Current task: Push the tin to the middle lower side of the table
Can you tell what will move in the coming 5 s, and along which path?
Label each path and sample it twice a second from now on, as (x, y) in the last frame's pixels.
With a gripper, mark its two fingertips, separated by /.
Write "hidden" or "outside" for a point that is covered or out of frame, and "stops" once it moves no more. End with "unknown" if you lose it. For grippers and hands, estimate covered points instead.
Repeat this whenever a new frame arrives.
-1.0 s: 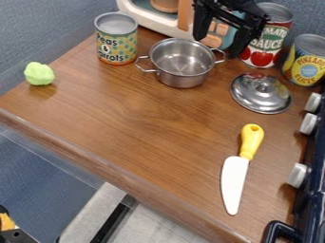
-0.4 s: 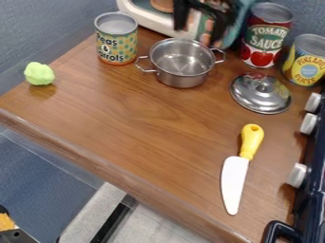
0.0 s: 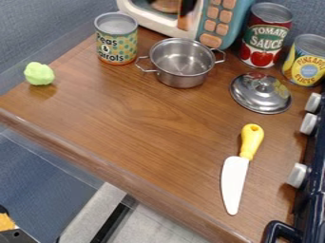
peas and carrots tin: (116, 39) (116, 39) (116, 39) (112, 39) (101, 46) (101, 60) (120, 83) (160, 113) (186, 132) stops
black robot gripper: (150, 3)/(184, 15) (129, 2)/(160, 15) (116, 6)/(146, 20) (106, 12)/(137, 24) (91, 26)/(125, 37) (83, 43)/(122, 49) (95, 69)/(137, 67) (131, 103)/(176, 96) (153, 105)/(201, 99) (152, 69)/(200, 68) (151, 63)/(200, 62)

